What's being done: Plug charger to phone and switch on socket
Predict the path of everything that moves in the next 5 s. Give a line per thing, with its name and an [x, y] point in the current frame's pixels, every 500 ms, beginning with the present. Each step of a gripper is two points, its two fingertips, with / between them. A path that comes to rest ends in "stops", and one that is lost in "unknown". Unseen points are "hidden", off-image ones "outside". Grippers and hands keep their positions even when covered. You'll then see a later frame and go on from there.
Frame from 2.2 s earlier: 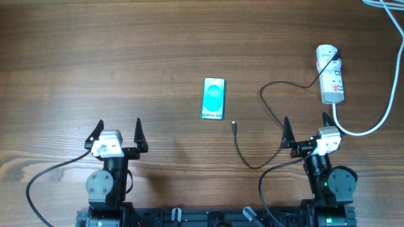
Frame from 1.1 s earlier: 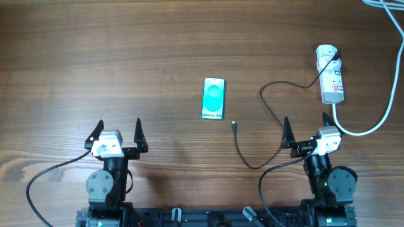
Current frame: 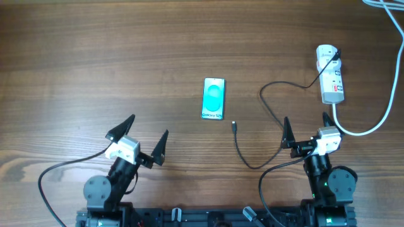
robot's left gripper: [134, 116]/[166, 130] [108, 101]/[144, 107] [147, 72]/[175, 72] [188, 81]/[219, 83] [202, 94]/[231, 94] [199, 90]/[228, 91] [200, 97]/[227, 98] [200, 96]/[227, 98] [200, 96]/[227, 98] [203, 96]/[224, 98] [203, 96]/[223, 98]

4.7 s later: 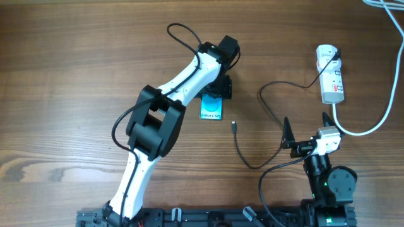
phone with turquoise screen: [212, 99] [218, 87] [224, 74] [217, 58] [207, 49] stops
robot's left gripper: [203, 96]/[224, 98] [204, 93]/[225, 94] [218, 80]/[235, 69] [215, 62]/[219, 38] [205, 57]/[207, 31] stops
robot's right gripper: [286, 118]/[321, 113] [286, 118]/[321, 113] [286, 118]/[321, 113] [286, 118]/[321, 113] [286, 118]/[321, 113] [286, 118]/[321, 113] [286, 118]/[321, 113] [286, 118]/[321, 113] [287, 118]/[322, 112] [279, 120]/[315, 107] [274, 103]/[307, 91]

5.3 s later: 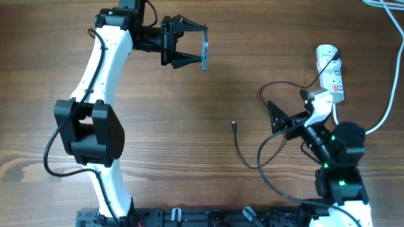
robot's right gripper: [270, 102]/[300, 91] [266, 85]/[291, 81] [256, 90]/[287, 87] [223, 82]/[262, 72] [190, 63]/[227, 55] [193, 53]/[220, 51] [195, 47]/[213, 46] [199, 45]/[211, 45] [202, 45]/[208, 45] stops

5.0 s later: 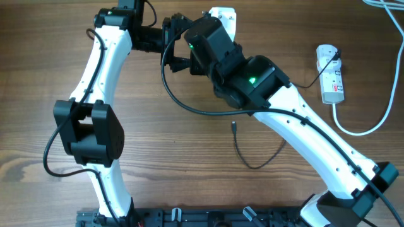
phone with turquoise screen: hidden hidden hidden hidden hidden hidden hidden [203, 40] [188, 37] [175, 43] [175, 44]
robot's left gripper: [202, 61]/[206, 29] [202, 61]/[206, 29] [203, 56]/[205, 34] [203, 55]/[205, 36] [203, 52]/[205, 38] [203, 49]/[204, 41] [204, 46]/[204, 45] [203, 39]/[203, 39] [187, 38]/[188, 38] [173, 45]/[173, 45] [172, 46]/[172, 45]
robot's right gripper: [205, 46]/[207, 46] [214, 40]/[215, 42] [215, 42]/[215, 44] [214, 47]/[214, 49] [213, 46]/[213, 48] [210, 48]/[210, 49] [210, 41]/[211, 55] [249, 25]/[275, 52] [255, 75]/[288, 85] [238, 111]/[259, 111] [227, 126]/[247, 123]

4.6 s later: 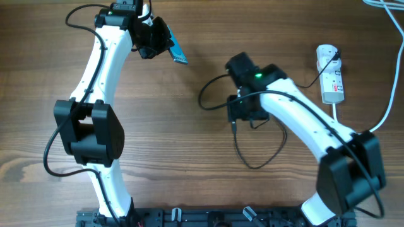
phone with turquoise screen: [175, 44] [175, 44] [175, 44] [175, 44] [175, 44] [175, 44] [176, 40] [193, 32] [217, 35] [219, 36] [221, 36]
black charger cable: [273, 115] [273, 115] [273, 115] [273, 115] [273, 115] [273, 115] [272, 115] [265, 110] [261, 102] [261, 98] [261, 95]
robot's left gripper: [172, 45]/[172, 45] [172, 46]/[172, 46] [171, 46]/[172, 46] [171, 46]/[172, 45] [171, 46]/[172, 45] [171, 46]/[172, 45] [171, 46]/[172, 45] [193, 35]/[193, 35] [215, 40]/[216, 40] [218, 40]/[218, 40] [219, 40]/[219, 40]
robot's right gripper: [232, 117]/[251, 116] [226, 127]/[245, 125] [230, 136]/[242, 134] [233, 135]/[241, 135] [234, 136]/[237, 135] [234, 134]/[236, 134] [234, 134]/[235, 134] [218, 121]/[218, 121] [211, 100]/[211, 100] [219, 88]/[219, 88] [218, 79]/[218, 79]

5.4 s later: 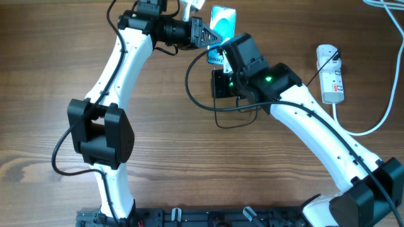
robot's left gripper: [220, 39]/[220, 39] [221, 39]/[221, 39] [221, 39]/[221, 39] [221, 39]/[221, 39] [221, 39]/[221, 39] [221, 39]/[221, 39] [221, 39]/[221, 39] [221, 39]/[221, 39] [220, 38]/[220, 38] [218, 36]/[218, 36] [209, 48]/[209, 48]
robot's right gripper: [214, 83]/[215, 83] [217, 82]/[217, 82] [219, 80]/[219, 80] [217, 80]/[217, 80] [217, 80]/[217, 80] [217, 79]/[217, 79] [218, 79]/[218, 79] [217, 79]/[218, 79] [216, 76]/[217, 76] [215, 72]/[218, 71] [210, 75]/[239, 73]

